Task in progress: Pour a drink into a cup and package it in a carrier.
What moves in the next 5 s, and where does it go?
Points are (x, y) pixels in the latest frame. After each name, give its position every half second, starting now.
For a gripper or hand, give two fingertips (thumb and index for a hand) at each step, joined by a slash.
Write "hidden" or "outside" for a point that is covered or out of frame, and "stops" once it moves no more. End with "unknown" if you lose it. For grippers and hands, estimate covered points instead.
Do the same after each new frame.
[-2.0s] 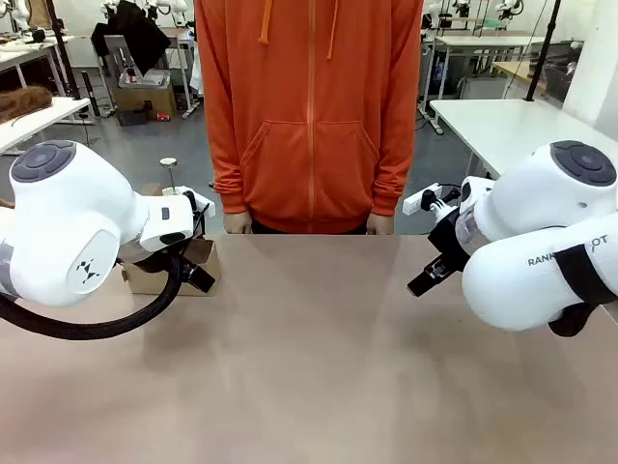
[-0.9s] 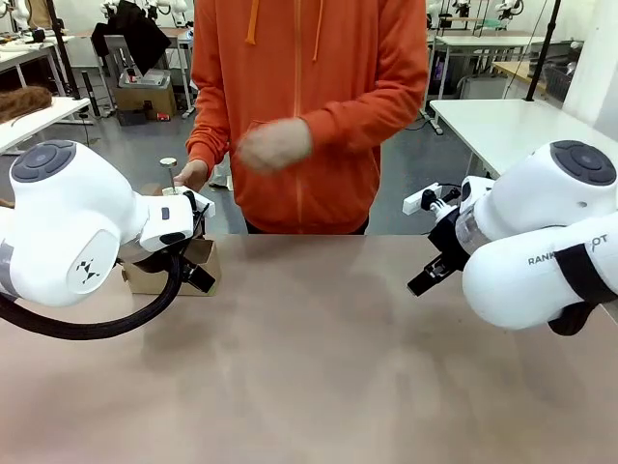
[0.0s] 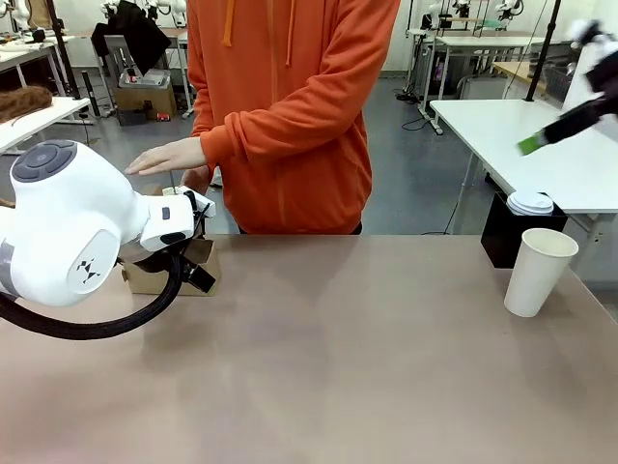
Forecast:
glass French press: (181, 220) (181, 220) (181, 220) (181, 220) (181, 220) (181, 220) (181, 202) (181, 178) (181, 155) (192, 148) (205, 146)
hand on the right: (141, 172)/(126, 171) (142, 174)/(128, 175) (143, 177)/(130, 179) (146, 181)/(132, 182) (152, 185)/(137, 187) (161, 190)/(146, 185) (160, 168)/(145, 165) (156, 140)/(141, 140) (152, 112)/(138, 115) (167, 103)/(152, 105) (187, 99)/(170, 99)
robot's right gripper: (540, 140)/(524, 148) outside outside (616, 223)/outside (614, 225)/outside (593, 241)/(600, 263) (575, 254)/(579, 276) (559, 254)/(560, 275) (541, 256)/(539, 274) (526, 256)/(524, 271) (527, 256)/(524, 271)

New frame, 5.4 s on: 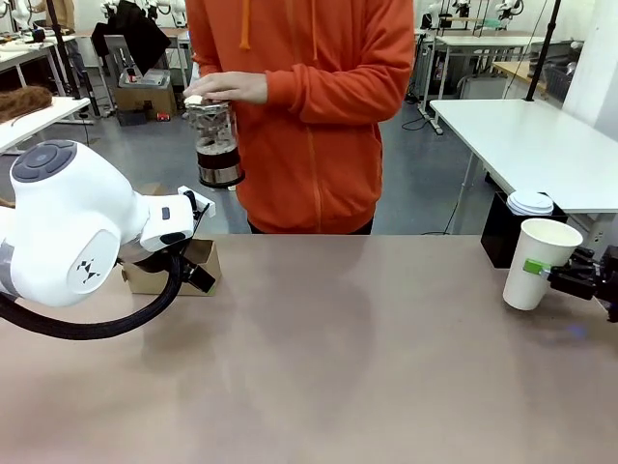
white paper cup: (538, 264) (476, 229) (404, 221) (384, 223) stops
glass French press: (216, 144) (245, 136) (263, 141) (279, 150) (310, 156) (336, 163) (342, 168) (346, 171) (347, 171) (351, 170) (355, 169)
hand on the left: outside (229, 104)/(223, 118) (245, 108)/(241, 126) (263, 113)/(259, 130) (293, 117)/(291, 135) (323, 124)/(321, 139) (345, 132)/(339, 145) (360, 138)/(352, 148) (365, 138)/(360, 149) (373, 136)/(367, 148) (382, 132)/(376, 146)
hand on the right: (203, 96)/(184, 94) (249, 91)/(232, 85) (269, 95)/(252, 92) (291, 102)/(275, 98) (316, 105)/(309, 102) (335, 108)/(357, 121) (346, 119)/(378, 140) (355, 128)/(392, 155) (360, 131)/(396, 162) (365, 134)/(401, 166) (371, 135)/(406, 167)
robot's right gripper: (528, 249)/(525, 264) (469, 214)/(463, 225) (397, 207)/(387, 216) (380, 210)/(368, 217) stops

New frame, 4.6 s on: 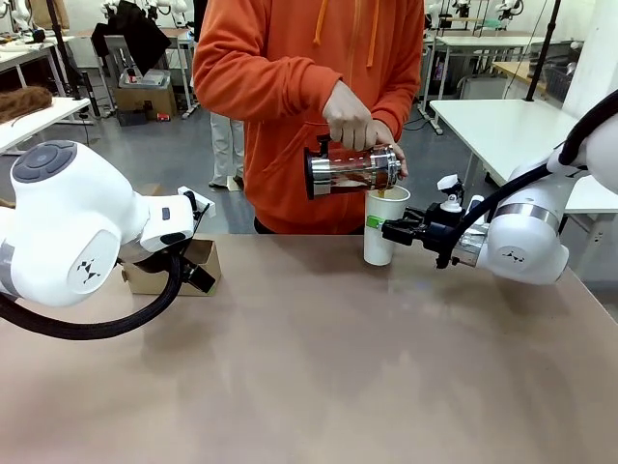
glass French press: (351, 169) (356, 169) (355, 172) (346, 182) (280, 198) (200, 215) (182, 218) stops
hand on the left: (375, 135)/(369, 148) (383, 131)/(378, 146) (373, 134)/(368, 148) (341, 139)/(337, 158) outside outside (182, 182)/(188, 195) (228, 227)/(222, 235) (250, 229)/(243, 240) (278, 220)/(272, 235) (310, 203)/(307, 223)
hand on the right: (366, 134)/(402, 166) (373, 135)/(407, 167) (366, 132)/(405, 163) (340, 130)/(379, 147) (274, 151)/(289, 159) (199, 177)/(183, 180) (218, 168)/(215, 175) (353, 189)/(365, 198) (460, 176)/(484, 175) (489, 154)/(515, 154) (465, 125)/(489, 133)

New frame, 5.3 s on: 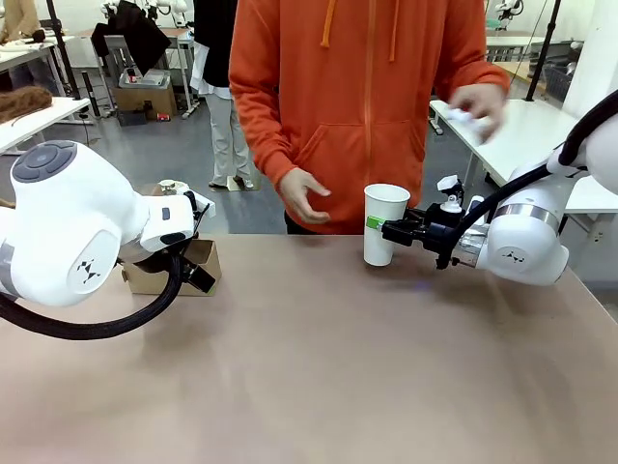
white paper cup: (384, 224) (384, 224) (384, 226) (383, 226) (383, 226) (383, 226) (383, 226) (385, 217) (396, 178) (406, 156) (413, 138)
glass French press: (181, 218) (181, 218) (181, 218) (181, 218) (181, 218) (181, 218) (181, 218) (181, 218) (198, 214) (287, 193) (357, 176)
white plastic lid: (468, 119) (392, 182) (387, 194) (387, 194) (387, 194) (387, 194) (387, 194) (390, 184) (403, 139) (413, 111) (421, 89)
hand on the left: (329, 193)/(327, 217) (362, 200)/(360, 238) (367, 203)/(365, 241) (337, 211)/(333, 240) (299, 221)/(293, 239) (261, 231)/(253, 239) (214, 204)/(214, 215) (176, 181)/(183, 194) (193, 175)/(198, 188) (276, 161)/(276, 175) (343, 150)/(339, 164)
hand on the right: (451, 107)/(473, 120) (387, 167)/(387, 185) (367, 183)/(376, 202) (376, 193)/(386, 208) (393, 201)/(401, 213) (409, 210)/(415, 218) (394, 210)/(399, 220) (381, 215)/(386, 224) (378, 233)/(384, 240) outside outside
robot's right gripper: (379, 212)/(367, 220) (379, 212)/(367, 220) (379, 213)/(367, 221) (379, 214)/(367, 222) (379, 214)/(367, 222) (379, 214)/(367, 222) (379, 214)/(367, 222) (380, 211)/(368, 219) (392, 158)/(380, 168) (404, 115)/(392, 127) (404, 120)/(392, 132)

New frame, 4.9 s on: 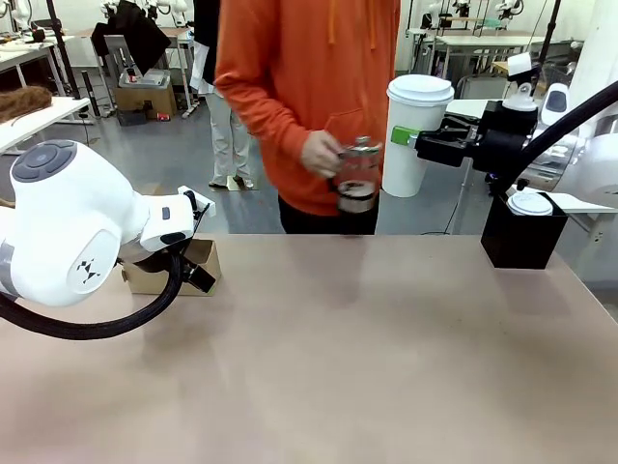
hand on the left: (343, 150)/(339, 164) outside outside outside outside outside outside outside outside (346, 138)/(342, 144) (308, 141)/(305, 146)
robot's left gripper: (210, 289)/(178, 268) (210, 289)/(178, 268) (210, 285)/(177, 265) (184, 221)/(146, 204) (184, 185)/(143, 174) (190, 196)/(148, 187) (171, 199)/(159, 197) (166, 201)/(156, 199) (161, 202)/(158, 201) (159, 196)/(156, 195) (155, 188)/(153, 188)

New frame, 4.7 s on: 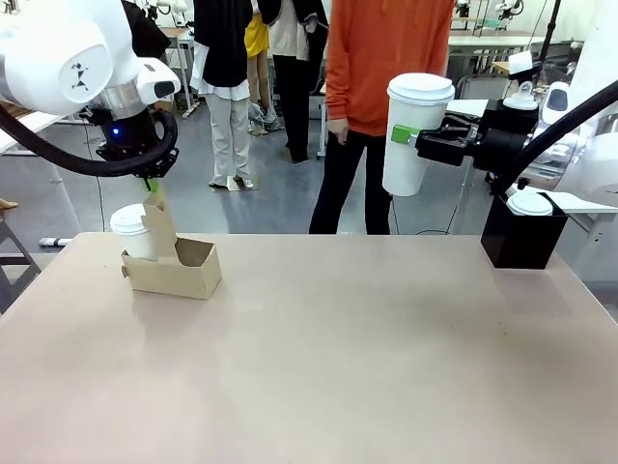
brown cardboard cup carrier: (171, 259) (171, 259) (170, 260) (169, 260) (169, 260) (169, 260) (171, 257) (211, 257) (248, 286) (284, 323) (282, 335)
white lidded coffee cup: (141, 243) (141, 243) (140, 243) (139, 244) (139, 244) (139, 244) (141, 241) (175, 241) (212, 269) (250, 305) (253, 313)
hand on the left: (346, 138)/(342, 144) (283, 142)/(280, 148) (274, 146)/(271, 152) (277, 153)/(274, 159) (269, 161)/(265, 167) (243, 168)/(239, 175) (235, 178)/(231, 184) (252, 185)/(248, 192) outside outside outside
hand on the right: outside (361, 141)/(363, 147) (355, 150)/(357, 156) (360, 161)/(362, 168) (359, 169)/(361, 175) (336, 170)/(338, 176) (336, 171)/(338, 177) (354, 190)/(355, 197) (366, 200)/(367, 207) (377, 207)/(378, 214) (378, 213)/(378, 220)
robot's left gripper: (157, 188)/(152, 187) (152, 192)/(152, 192) (171, 191)/(131, 186) (166, 199)/(139, 196) (167, 205)/(144, 202) (158, 204)/(154, 204) (163, 200)/(162, 200) (189, 187)/(188, 187) (241, 213)/(240, 213) (277, 258)/(275, 258) (286, 275)/(285, 275)

